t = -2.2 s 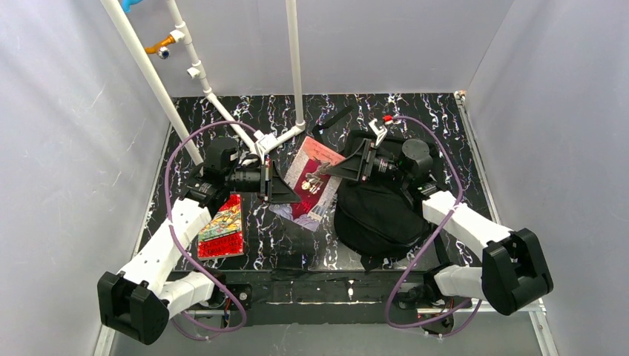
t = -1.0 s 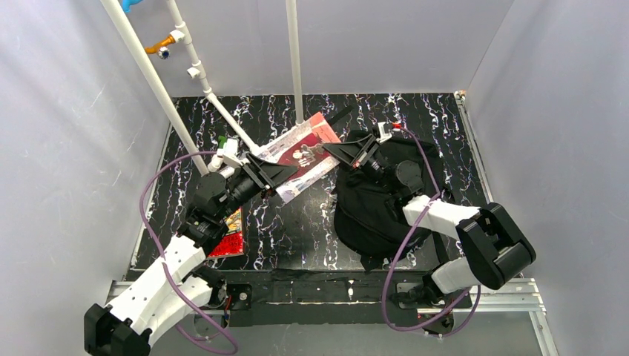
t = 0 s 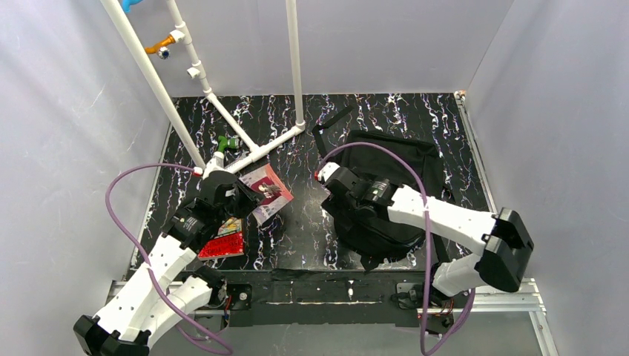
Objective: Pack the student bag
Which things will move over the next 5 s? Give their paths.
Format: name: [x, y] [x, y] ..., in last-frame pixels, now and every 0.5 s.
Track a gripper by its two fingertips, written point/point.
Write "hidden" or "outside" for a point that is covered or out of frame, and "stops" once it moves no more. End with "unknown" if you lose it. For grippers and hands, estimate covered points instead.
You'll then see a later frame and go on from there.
pink illustrated book: [261, 195] [270, 197] [279, 198] [300, 194] [311, 199] hidden [336, 193] [347, 192] hidden hidden hidden
red paperback book: [221, 227] [221, 227] [221, 227] [221, 227] [221, 227] [221, 227] [221, 227] [221, 227] [221, 227] [223, 226] [233, 222]
black backpack: [386, 196] [386, 196] [380, 195] [337, 194] [333, 194] [332, 196] [343, 195] [353, 193] [362, 190] stops
left gripper: [264, 197]/[261, 201] [270, 199]/[267, 203] [278, 200]/[275, 204] [296, 196]/[294, 200] [309, 199]/[306, 203] [324, 188]/[319, 194] [318, 176]/[311, 191] [272, 178]/[281, 207] [221, 199]/[210, 223] [211, 206]/[201, 227] [228, 211]/[216, 235]
right gripper: [323, 204]/[335, 217] [330, 206]/[338, 215] [333, 202]/[338, 208] [321, 168]/[326, 172] [326, 170]/[331, 173] [332, 167]/[337, 170] [353, 162]/[358, 165] [359, 164]/[365, 169] [311, 168]/[322, 188] [290, 179]/[299, 206] [282, 188]/[292, 216]

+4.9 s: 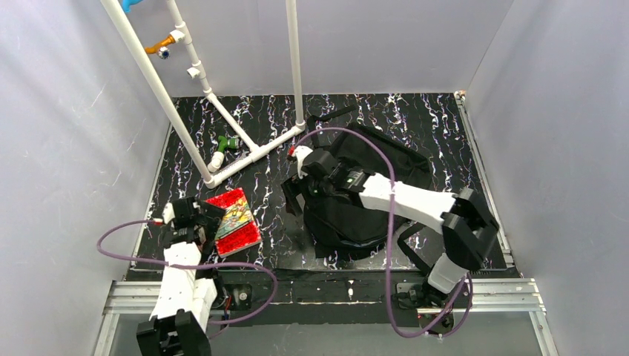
red paperback book: [231, 222] [245, 218] [270, 215] [276, 220] [279, 219] [281, 219] [281, 218] [282, 212] [281, 210] [282, 204] [281, 204]
left gripper: [225, 210]/[214, 234] [245, 215]/[227, 242] [265, 212]/[252, 227] [270, 199]/[254, 216] [250, 217]/[236, 240] [235, 217]/[224, 243] [235, 218]/[224, 244] [239, 218]/[228, 243] [250, 219]/[234, 242] [262, 206]/[243, 231] [270, 200]/[257, 224]
right gripper: [284, 187]/[294, 214] [268, 196]/[281, 222] [290, 218]/[298, 246] [279, 227]/[294, 257] [254, 231]/[274, 250] [253, 240]/[274, 256] [254, 246]/[274, 260] [259, 243]/[275, 254] [267, 226]/[278, 238] [275, 209]/[282, 215] [272, 210]/[280, 217]

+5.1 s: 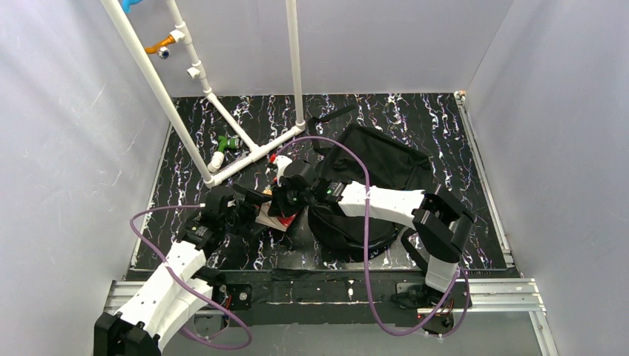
red paperback book: [281, 205] [281, 205] [281, 207] [279, 208] [275, 208] [274, 206] [276, 204] [291, 199] [309, 198] [321, 200] [330, 199]
black backpack: [369, 192] [369, 192] [369, 192] [369, 192] [369, 192] [369, 192] [369, 192] [369, 192] [362, 189] [354, 186] [352, 187]
left gripper: [272, 199]/[259, 222] [271, 202]/[262, 220] [269, 207]/[263, 218] [267, 210]/[263, 217] [265, 211]/[262, 217] [267, 210]/[263, 215] [270, 207]/[266, 213] [281, 202]/[278, 207] [294, 201]/[291, 205] [306, 202]/[303, 206] [320, 195]/[317, 200]
right gripper: [271, 210]/[279, 217] [270, 211]/[278, 218] [269, 214]/[277, 220] [265, 216]/[278, 229] [263, 215]/[282, 239] [293, 212]/[311, 233] [306, 224]/[318, 233] [330, 197]/[335, 201] [344, 175]/[349, 179] [351, 161]/[356, 164] [350, 162]/[355, 165]

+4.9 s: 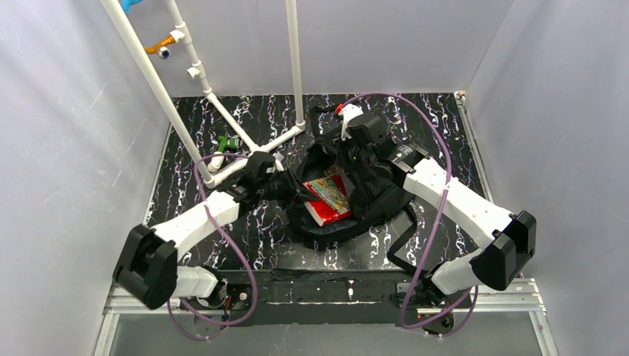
red paperback book: [326, 200] [345, 195] [347, 198] [347, 199] hidden hidden hidden hidden hidden hidden hidden
left gripper: [316, 198]/[313, 202] [336, 187]/[334, 192] [335, 179]/[333, 193] [327, 179]/[330, 192] [329, 184]/[331, 192] [330, 191]/[329, 196] [326, 198]/[325, 202] [322, 205]/[320, 207] stops
right gripper: [350, 161]/[355, 164] [349, 164]/[354, 167] [351, 169]/[356, 172] [357, 173]/[361, 176] [351, 193]/[359, 200] [353, 207]/[363, 215] [362, 211]/[373, 219] [371, 216]/[382, 222] [368, 204]/[379, 208] [370, 215]/[381, 218] [374, 222]/[381, 224]

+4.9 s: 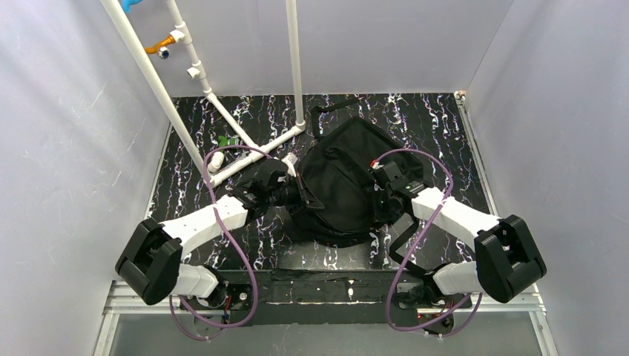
left gripper: [324, 207]/[322, 208] [323, 208]/[320, 211] [318, 205]/[310, 213] [343, 211]/[325, 218] [356, 228]/[341, 227] [359, 233]/[343, 230] [358, 234]/[344, 231] [362, 234]/[350, 233] [362, 236]/[351, 237] [358, 237]/[350, 238] [328, 243]/[323, 243]
right gripper: [374, 221]/[382, 223] [370, 225]/[375, 226] [360, 222]/[366, 223] [364, 213]/[374, 219] [373, 221]/[384, 225] [371, 229]/[383, 233] [367, 230]/[377, 235] [370, 230]/[376, 234] [372, 230]/[377, 234] [372, 228]/[377, 232] [397, 206]/[404, 215]

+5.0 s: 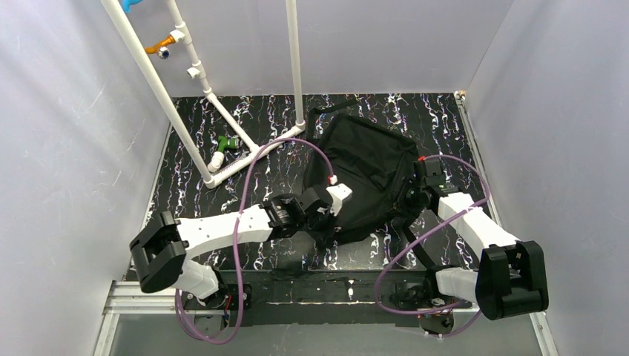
black backpack: [361, 180] [360, 177] [365, 184] [372, 186] [379, 188] [379, 189] [381, 189] [381, 186] [383, 181] [385, 177] [384, 171]
left gripper: [328, 243]/[323, 243] [343, 229]/[338, 228] [358, 236]/[354, 235] [363, 234]/[359, 233] [368, 232]/[364, 231] [370, 233]/[366, 232] [371, 232]/[367, 231] [345, 211]/[341, 211] [334, 187]/[331, 187] [333, 172]/[329, 172] [334, 165]/[330, 165]
right gripper: [397, 207]/[404, 215] [391, 202]/[401, 218] [395, 216]/[404, 226] [397, 216]/[409, 230] [399, 216]/[414, 233] [408, 209]/[423, 227] [413, 226]/[421, 233] [417, 223]/[421, 228] [422, 212]/[426, 217] [425, 206]/[429, 211] [428, 197]/[431, 202]

